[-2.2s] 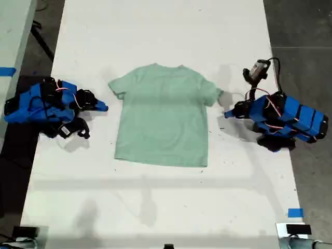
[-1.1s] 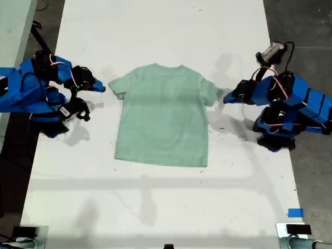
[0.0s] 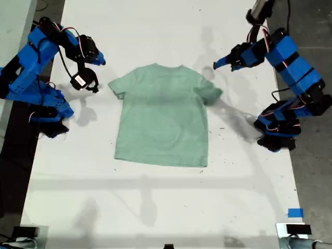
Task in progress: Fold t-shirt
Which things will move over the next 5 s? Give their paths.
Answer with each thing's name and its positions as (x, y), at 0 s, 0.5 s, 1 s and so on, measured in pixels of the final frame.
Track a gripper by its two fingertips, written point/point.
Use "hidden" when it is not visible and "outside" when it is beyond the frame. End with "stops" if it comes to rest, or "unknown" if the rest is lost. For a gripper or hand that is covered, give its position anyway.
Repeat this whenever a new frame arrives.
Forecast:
mint green t-shirt: (164, 114) (164, 114) (165, 114) (169, 113) (171, 112) (169, 114) (166, 116) (166, 116) (166, 116) (165, 116) (158, 110)
robot's left gripper: (101, 64)/(102, 63) (101, 64)/(103, 64) (102, 65)/(103, 65) (102, 65)/(104, 65) (103, 64)/(105, 64) (103, 65)/(105, 65) (103, 67)/(106, 66) (105, 67)/(112, 65) (116, 73)/(124, 72) (122, 81)/(130, 80) (122, 78)/(122, 78)
robot's right gripper: (232, 69)/(219, 66) (232, 81)/(219, 80) (228, 90)/(216, 90) (227, 91)/(227, 91) (214, 73)/(214, 73) (180, 83)/(180, 83) (171, 95)/(169, 96) (189, 81)/(180, 81) (213, 83)/(205, 82) (219, 86)/(213, 85) (220, 86)/(215, 86)

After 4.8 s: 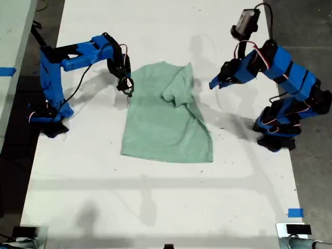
mint green t-shirt: (164, 115) (149, 103) (150, 106) (152, 108) (152, 108) (152, 108) (153, 108) (159, 108) (162, 111) (158, 110) (159, 110)
robot's left gripper: (124, 79)/(126, 79) (115, 58)/(116, 58) (147, 64)/(148, 64) (160, 69)/(167, 68) (148, 63)/(158, 64) (132, 87)/(141, 90) (130, 91)/(139, 94) (129, 91)/(138, 94) (129, 90)/(138, 93) (127, 90)/(136, 93) (125, 91)/(133, 93)
robot's right gripper: (219, 86)/(214, 85) (223, 87)/(217, 86) (224, 91)/(219, 90) (222, 98)/(217, 97) (218, 104)/(213, 104) (207, 116)/(197, 118) (198, 127)/(190, 130) (200, 128)/(200, 128) (192, 123)/(191, 124) (174, 136)/(173, 136) (178, 134)/(166, 137)

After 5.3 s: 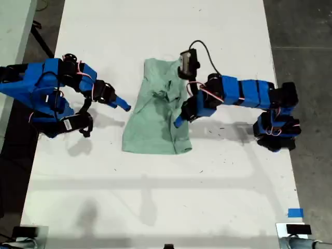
robot's left gripper: (118, 105)/(127, 108) (119, 128)/(127, 131) (123, 129)/(130, 131) (115, 118)/(115, 118) (131, 119)/(132, 119) (150, 130)/(156, 132) (131, 105)/(144, 110) (117, 125)/(127, 131) (126, 137)/(136, 143) (126, 142)/(135, 147) (130, 141)/(131, 141)
robot's right gripper: (188, 122)/(178, 124) (214, 108)/(205, 109) (216, 109)/(208, 110) (217, 110)/(209, 110) (217, 109)/(209, 110) (218, 110)/(211, 110) (218, 111)/(211, 111) (205, 129)/(195, 131) (185, 137)/(172, 140) (175, 143)/(164, 146) (170, 148)/(170, 148)

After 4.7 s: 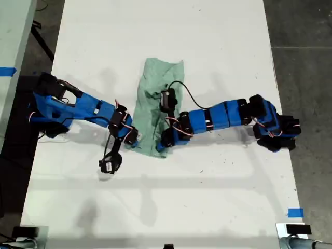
mint green t-shirt: (156, 108) (157, 109) (161, 121) (164, 109) (166, 104) stops
robot's left gripper: (129, 141)/(133, 144) (131, 142)/(131, 143) (129, 152)/(129, 153) (142, 103)/(143, 104) (147, 93)/(148, 94) (131, 41)/(142, 39) (116, 79)/(116, 79) (122, 112)/(122, 112) (133, 121)/(133, 121) (113, 120)/(113, 120) (110, 116)/(110, 116)
robot's right gripper: (171, 146)/(162, 148) (176, 151)/(175, 151) (177, 159)/(177, 159) (182, 121)/(182, 121) (189, 102)/(189, 102) (215, 60)/(203, 56) (233, 95)/(232, 95) (205, 120)/(205, 120) (182, 122)/(182, 122) (174, 119)/(174, 119) (171, 114)/(171, 114)

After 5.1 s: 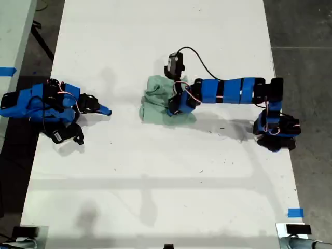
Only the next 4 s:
mint green t-shirt: (167, 102) (168, 95) (171, 90) stops
robot's right gripper: (170, 112)/(170, 112) (175, 102)/(175, 102) (177, 93)/(177, 93) (178, 95)/(178, 95) (175, 90)/(175, 90) (179, 63)/(179, 63) (194, 52)/(194, 52) (214, 64)/(214, 64) (220, 105)/(220, 105)

